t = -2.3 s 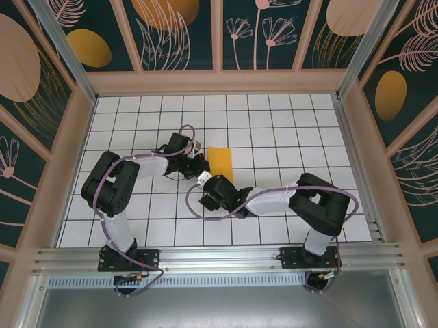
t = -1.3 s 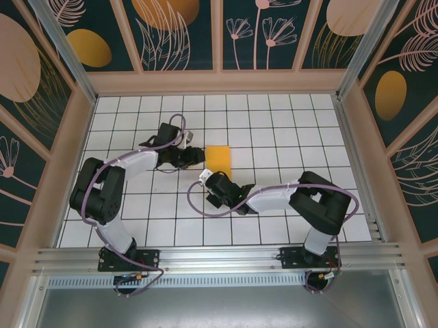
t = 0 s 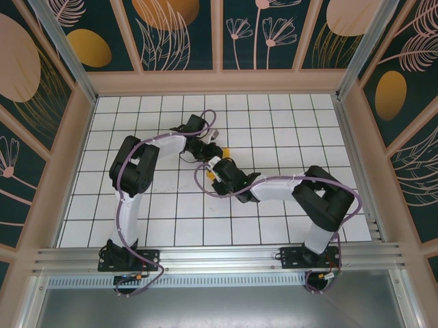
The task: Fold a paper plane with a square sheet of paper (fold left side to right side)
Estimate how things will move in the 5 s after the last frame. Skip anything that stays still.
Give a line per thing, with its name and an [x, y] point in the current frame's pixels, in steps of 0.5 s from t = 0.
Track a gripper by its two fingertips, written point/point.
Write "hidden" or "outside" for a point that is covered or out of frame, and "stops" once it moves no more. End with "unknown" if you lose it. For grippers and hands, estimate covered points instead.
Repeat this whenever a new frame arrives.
robot's left gripper: [218, 160]/[222, 159] [218, 160]/[222, 159] [218, 160]/[222, 159] [218, 160]/[222, 159] [218, 160]/[222, 159] [218, 160]/[223, 159] [207, 150]/[213, 149] [216, 164]/[221, 163] [217, 171]/[222, 170] stops
robot's right gripper: [218, 179]/[218, 179] [224, 173]/[224, 172] [227, 172]/[227, 172] [227, 173]/[228, 173] [228, 172]/[229, 172] [229, 173]/[229, 173] [228, 174]/[229, 173] [228, 174]/[228, 173] [228, 174]/[228, 173] [228, 173]/[233, 171] [219, 181]/[223, 180]

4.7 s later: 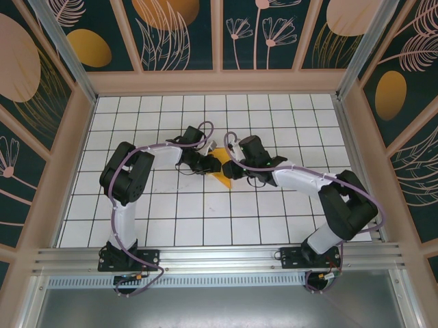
robot's left gripper: [216, 172]/[221, 172] [217, 172]/[221, 172] [216, 172]/[221, 172] [216, 172]/[221, 172] [216, 172]/[220, 171] [216, 172]/[220, 171] [216, 172]/[220, 171] [214, 173]/[219, 172] [220, 180]/[224, 180] stops
robot's right gripper: [224, 169]/[230, 167] [217, 184]/[222, 183] [220, 185]/[224, 184] [222, 186]/[225, 185] [228, 190]/[229, 190] stops

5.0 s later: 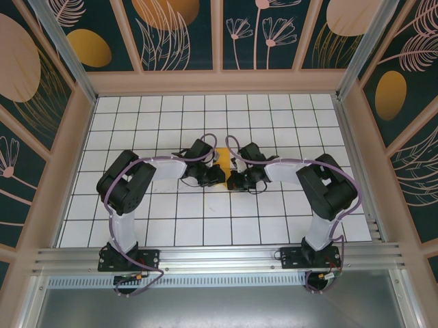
robot's left gripper: [222, 182]/[224, 181] [213, 170]/[215, 169] [208, 167]/[212, 166] [191, 152]/[199, 149] [193, 167]/[203, 162] [202, 170]/[211, 166] [211, 165]/[216, 163] [214, 163]/[215, 162] [214, 163]/[215, 162] [214, 163]/[216, 162] [206, 159]/[213, 155]
robot's right gripper: [229, 189]/[229, 189] [228, 188]/[229, 188] [227, 187]/[228, 187] [229, 187]/[231, 187] [227, 168]/[234, 168] [229, 171]/[234, 171] [229, 171]/[234, 171] [225, 167]/[235, 164] [220, 178]/[230, 174] [220, 179]/[229, 176] [222, 179]/[226, 178]

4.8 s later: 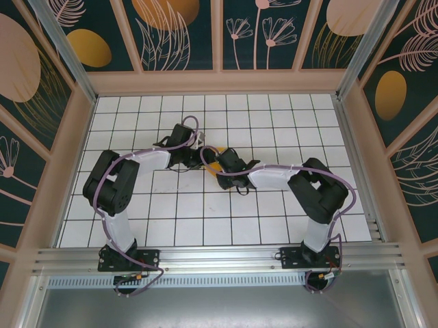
robot's left gripper: [211, 162]/[216, 160] [197, 151]/[204, 148] [208, 164]/[213, 161] [216, 164]/[221, 161] stops
robot's right gripper: [222, 179]/[227, 177] [223, 179]/[226, 178] [225, 179]/[227, 178] [224, 178]/[226, 178] [224, 179]/[226, 179] [222, 179]/[226, 179] [229, 165]/[235, 166] [227, 162]/[231, 163] stops

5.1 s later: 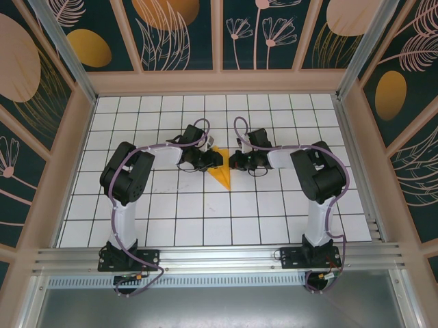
robot's left gripper: [216, 167]/[222, 164] [215, 167]/[222, 164] [219, 158]/[224, 156] [220, 163]/[224, 161] stops
robot's right gripper: [228, 165]/[229, 165] [228, 165]/[229, 165] [228, 165]/[228, 165] [228, 165]/[228, 165] [228, 160]/[233, 161] [219, 173]/[223, 174] [220, 178]/[224, 178] [222, 181]/[225, 181] [220, 178]/[224, 178] [221, 184]/[225, 184] [221, 186]/[225, 187]

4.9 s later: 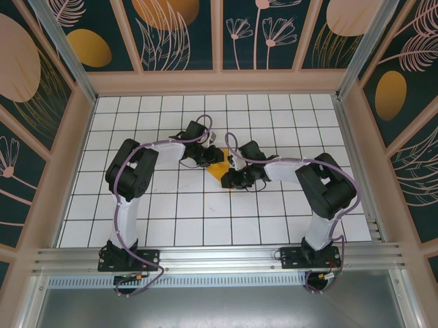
robot's left gripper: [219, 163]/[224, 161] [219, 162]/[223, 161] [219, 162]/[223, 161] [219, 162]/[223, 161] [219, 162]/[223, 161] [219, 163]/[224, 161] [219, 163]/[224, 161] [219, 163]/[224, 161] [217, 158]/[222, 156] [212, 147]/[217, 145] [204, 146]/[209, 144]
robot's right gripper: [221, 186]/[225, 186] [222, 187]/[225, 188] [225, 187]/[228, 188] [220, 177]/[222, 178] [223, 181]/[225, 182] [227, 186]/[228, 186] [229, 187]/[230, 187] [224, 183]/[226, 183] stops

